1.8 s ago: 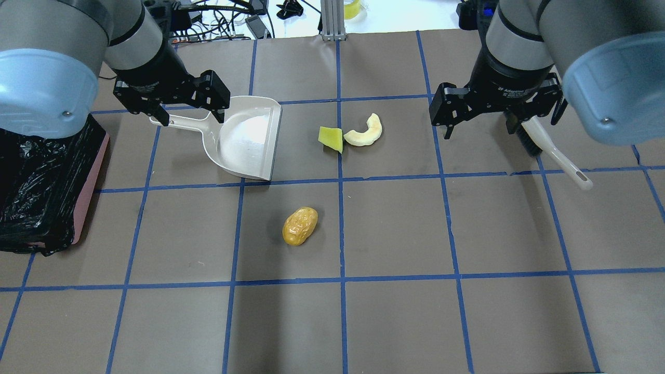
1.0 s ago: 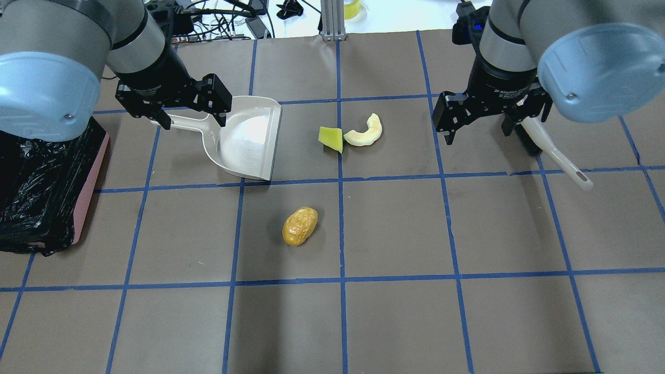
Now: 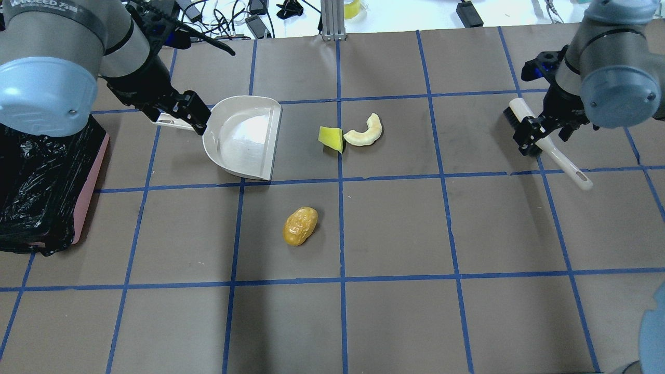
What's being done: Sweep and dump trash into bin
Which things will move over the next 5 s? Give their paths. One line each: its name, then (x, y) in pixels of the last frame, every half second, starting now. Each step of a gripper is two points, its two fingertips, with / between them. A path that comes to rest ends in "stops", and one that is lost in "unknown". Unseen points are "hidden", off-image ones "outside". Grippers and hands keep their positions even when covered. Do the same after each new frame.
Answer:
white brush with black bristles: (541, 139) (541, 139) (541, 139) (541, 139) (517, 130) (454, 132) (397, 135) (347, 137) (299, 136) (251, 135) (260, 131)
yellow-green sponge piece: (331, 138) (331, 138) (331, 138) (331, 138) (331, 138) (331, 138) (321, 141) (307, 145) hidden hidden (224, 144)
robot's left gripper: (158, 119)/(201, 131) (133, 106)/(162, 131) (132, 96)/(144, 128) (149, 95)/(147, 127) (166, 96)/(160, 126) (176, 106)/(170, 135) (178, 111)/(173, 138) (179, 120)/(176, 137) stops
robot's right gripper: (524, 153)/(561, 140) (552, 175)/(586, 161) (557, 182)/(582, 172) (566, 179)/(576, 175) (539, 170)/(551, 168) (454, 175)/(466, 173) (404, 189)/(416, 188) (355, 186)/(366, 185) (291, 181)/(302, 181) (243, 180)/(254, 180) (255, 177)/(267, 177)

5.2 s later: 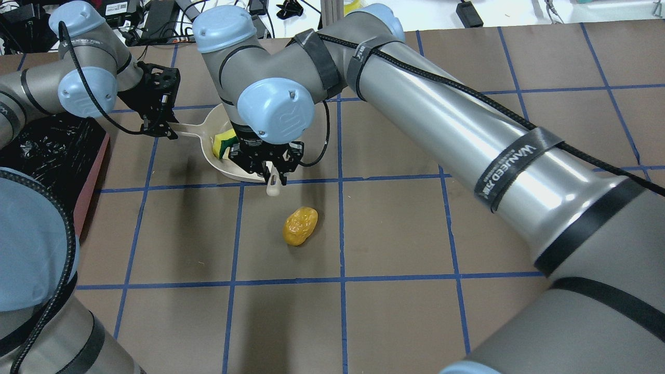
white dustpan: (231, 139) (219, 160) (218, 189) (221, 206) (223, 209) (223, 209) (223, 209) (221, 207) (216, 204) (210, 194) (199, 186)
white brush with black bristles: (271, 131) (315, 191) (331, 245) (330, 276) (312, 272) (288, 253) (254, 242) (250, 236) (279, 216) (348, 155) (424, 121)
yellow-green sponge piece: (224, 144) (211, 164) (212, 195) (214, 213) (216, 216) hidden hidden hidden (206, 218) (197, 211) (187, 203)
pale curved food slice: hidden (226, 165) (226, 192) (228, 209) (231, 211) hidden hidden hidden (218, 211) (210, 203) (200, 195)
orange-yellow potato: (300, 225) (300, 225) (300, 225) (300, 224) (299, 222) (284, 215) (249, 187) (241, 181) hidden (219, 163) (212, 160)
robot's left gripper: (177, 128)/(174, 138) (161, 145)/(158, 156) (156, 177)/(153, 189) (160, 200)/(157, 212) (163, 201)/(160, 214) (163, 201)/(160, 214) (163, 201)/(160, 214) (161, 199)/(159, 211) (157, 197)/(154, 210) (148, 195)/(147, 208) (134, 193)/(134, 205)
robot's right gripper: (270, 184)/(283, 183) (312, 237)/(326, 238) (322, 298)/(334, 302) (305, 329)/(316, 334) (290, 321)/(301, 326) (268, 297)/(279, 301) (239, 290)/(251, 292) (239, 286)/(252, 286) (269, 267)/(282, 267) (333, 203)/(346, 204) (422, 164)/(434, 165)

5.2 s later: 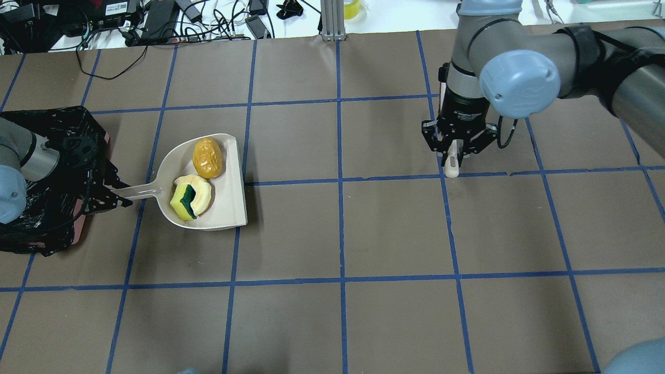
white dustpan: (194, 184) (159, 159) (95, 124) (65, 136) (35, 148) (6, 160) (1, 172) (0, 153) (4, 137) (16, 120) (105, 101)
white brush with black bristles: (449, 118) (493, 128) (523, 129) (526, 130) (530, 131) (533, 132) stops
yellow-green sponge piece: (184, 202) (148, 179) (87, 148) hidden hidden hidden hidden hidden (12, 203) stops
pale curved food slice: (196, 193) (161, 171) (100, 137) (67, 149) (34, 162) (1, 174) hidden hidden hidden hidden hidden
orange-yellow potato: (208, 158) (170, 133) (107, 97) (74, 111) (40, 124) (7, 137) (7, 155) (48, 153) (71, 138) stops
robot's left gripper: (131, 192)/(131, 204) (91, 173)/(92, 185) (18, 144)/(19, 157) outside outside outside outside outside outside outside (25, 82)/(19, 95)
robot's right gripper: (444, 164)/(457, 165) (491, 173)/(504, 174) (530, 171)/(543, 170) (542, 171)/(553, 169) (542, 174)/(553, 173) (541, 175)/(552, 174) (534, 171)/(563, 168) (534, 169)/(567, 165) (537, 163)/(575, 158) (537, 162)/(579, 158) (524, 159)/(568, 155)

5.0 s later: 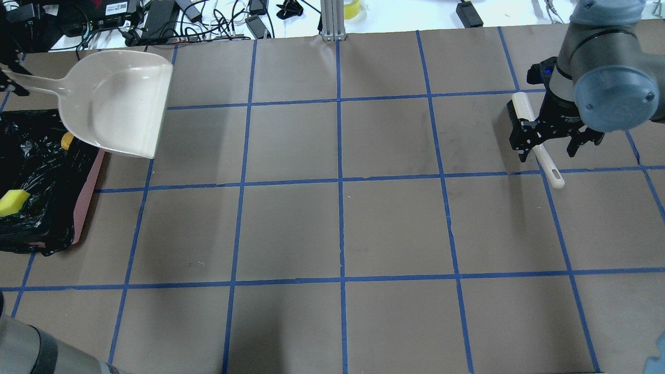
white dustpan: (108, 101) (196, 102) (225, 122) (231, 134) (232, 139) stops
robot's left gripper: (28, 82)/(23, 95) (137, 92)/(134, 103) (164, 114)/(162, 124) (174, 126)/(172, 136) (176, 119)/(172, 141) (182, 104)/(182, 130) (208, 103)/(221, 127) (215, 108)/(243, 124) (210, 120)/(247, 128) (206, 123)/(248, 127) (202, 127)/(245, 129)
robot's right gripper: (523, 159)/(568, 155) (519, 143)/(571, 142) (496, 130)/(554, 134) (485, 136)/(542, 140) (483, 138)/(540, 142) (476, 134)/(533, 139) stops

